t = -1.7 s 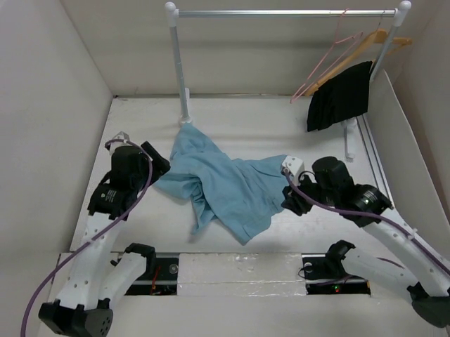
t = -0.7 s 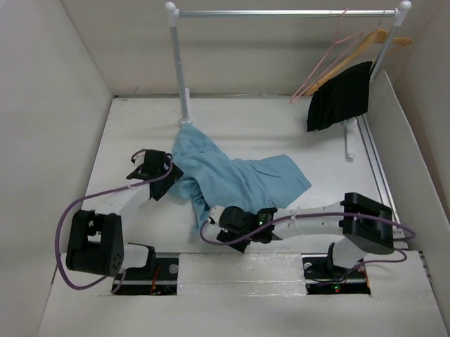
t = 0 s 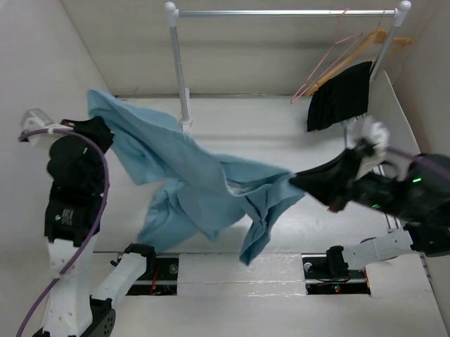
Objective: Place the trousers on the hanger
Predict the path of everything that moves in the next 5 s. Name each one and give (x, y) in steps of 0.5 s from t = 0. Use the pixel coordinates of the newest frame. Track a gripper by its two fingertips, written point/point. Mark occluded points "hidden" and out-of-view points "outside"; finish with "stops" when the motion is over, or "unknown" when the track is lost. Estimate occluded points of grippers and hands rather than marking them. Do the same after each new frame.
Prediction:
light blue trousers: (200, 177) (218, 192) (229, 202) (232, 204) (232, 204) (228, 197) (221, 189) (230, 194) (243, 189) stops
robot's left gripper: (99, 117)/(100, 115) (148, 116)/(158, 109) (147, 134)/(167, 123) (120, 165)/(135, 149) (141, 164)/(149, 154) (144, 136)/(144, 135) (121, 112)/(122, 111) (135, 168)/(135, 166) (126, 170)/(139, 156) (126, 169)/(134, 158) (115, 132)/(116, 131)
robot's right gripper: (286, 173)/(286, 173) (321, 167)/(321, 167) (301, 180)/(301, 180) (310, 164)/(310, 164) (304, 165)/(304, 165) (301, 165)/(301, 165) (303, 162)/(303, 162) (321, 149)/(321, 149) (345, 140)/(345, 140) (337, 133)/(356, 134) (213, 204)/(214, 201)

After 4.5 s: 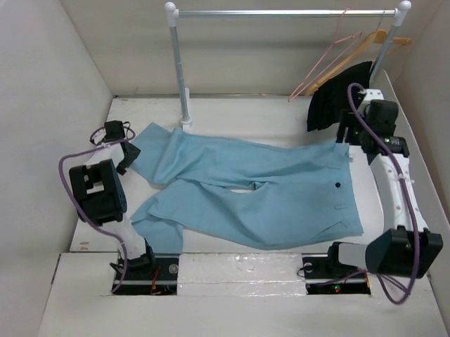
light blue trousers: (243, 190) (243, 190) (243, 190) (243, 190) (243, 190) (250, 186) (258, 185) (259, 187) (258, 187) (246, 189) (238, 192)
robot's left gripper: (126, 169)/(134, 158) (115, 132)/(116, 131) (109, 111)/(112, 107) (120, 119)/(122, 115) (121, 121)/(124, 117) (128, 121)/(132, 118) (150, 173)/(157, 169) (150, 152)/(157, 148) (150, 147)/(156, 143) (123, 97)/(132, 91) (116, 112)/(127, 104)
robot's right gripper: (337, 133)/(356, 134) (213, 204)/(214, 201) (176, 219)/(179, 206) (170, 224)/(174, 207) (174, 211)/(174, 211) (199, 155)/(199, 155) (267, 216)/(270, 212) (219, 221)/(223, 211) (212, 240)/(213, 235) (155, 219)/(156, 215) (191, 206)/(192, 203)

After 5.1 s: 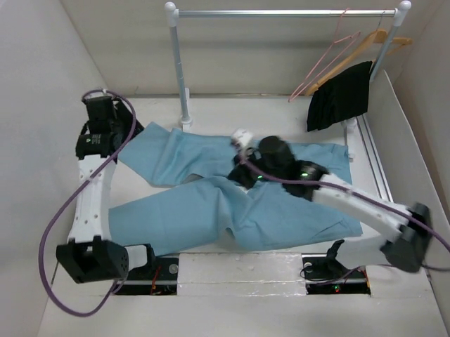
robot's left gripper: (128, 134)/(139, 126) (144, 154)/(155, 146) (138, 160)/(148, 151) (123, 165)/(130, 154) (123, 167)/(130, 157) (127, 162)/(136, 150) (116, 177)/(124, 164) (117, 213)/(121, 201) (114, 200)/(115, 199) (98, 174)/(108, 160) (92, 211)/(95, 198)
robot's right gripper: (227, 177)/(227, 177) (322, 163)/(340, 163) (337, 163)/(355, 169) (339, 165)/(345, 167) (350, 148)/(350, 148) (357, 144)/(374, 152) (272, 174)/(278, 170) (271, 194)/(277, 187) (279, 196)/(286, 189) (280, 195)/(292, 185) (286, 194)/(287, 192)

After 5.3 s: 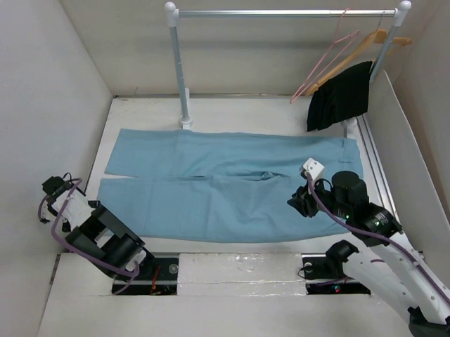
robot's left gripper: (99, 228)/(100, 217) (106, 220)/(107, 208) (103, 218)/(103, 207) (110, 218)/(108, 207) (91, 224)/(94, 214) (104, 218)/(109, 209) (137, 159)/(142, 152) (150, 140)/(155, 134) (154, 126)/(158, 119) (181, 151)/(189, 144) (194, 172)/(198, 170)
robot's right gripper: (286, 201)/(290, 196) (282, 199)/(284, 197) (254, 213)/(256, 206) (259, 218)/(262, 208) (258, 209)/(261, 198) (265, 199)/(269, 190) (288, 181)/(302, 175) (339, 168)/(356, 177) (347, 154)/(361, 161) (347, 147)/(364, 155) (354, 146)/(357, 148)

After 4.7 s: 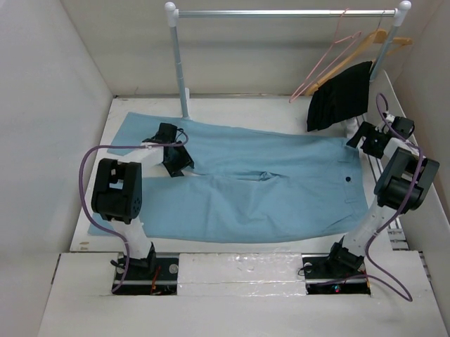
light blue trousers: (234, 181) (234, 181) (234, 181) (235, 179) (236, 177) (236, 177) (236, 173) stops
robot's left gripper: (184, 173)/(193, 167) (196, 168)/(197, 168) (200, 160)/(201, 159) (200, 160)/(201, 160) (175, 151)/(182, 147) (123, 193)/(125, 188) (127, 168)/(129, 165) (103, 175)/(106, 166) (106, 209)/(107, 201) (107, 195)/(107, 194) (116, 168)/(116, 167)
robot's right gripper: (348, 143)/(364, 150) (357, 140)/(358, 141) (350, 137)/(360, 142) (354, 133)/(354, 133) (351, 126)/(363, 133) (279, 152)/(290, 150) (289, 156)/(302, 152) (274, 174)/(286, 164) (281, 190)/(293, 179) (301, 200)/(319, 197) (340, 209)/(351, 214)

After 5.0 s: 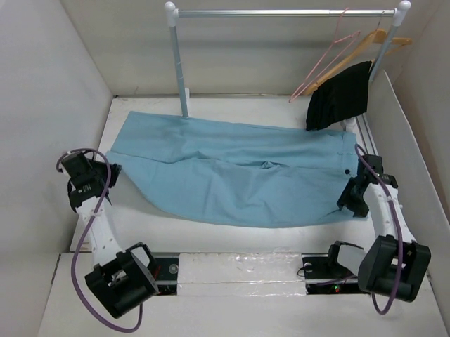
light blue trousers: (238, 170) (239, 170) (239, 170) (240, 163) (243, 150) (241, 145) (239, 146) (239, 146) (238, 150) (237, 153) (235, 170)
robot's left gripper: (119, 167)/(119, 165) (140, 163)/(141, 162) (139, 164)/(140, 163) (131, 157)/(131, 156) (111, 135)/(111, 134) (117, 116)/(117, 115) (112, 121)/(122, 109) (128, 167)/(134, 155) (132, 154)/(133, 152) (125, 159)/(126, 158) (109, 184)/(110, 183)
robot's right gripper: (342, 210)/(354, 215) (341, 221)/(348, 233) (343, 218)/(343, 218) (369, 177)/(369, 177) (363, 143)/(363, 143) (345, 128)/(345, 128) (330, 126)/(348, 132) (322, 159)/(335, 164) (330, 163)/(337, 169) (340, 172)/(340, 172) (344, 193)/(344, 193)

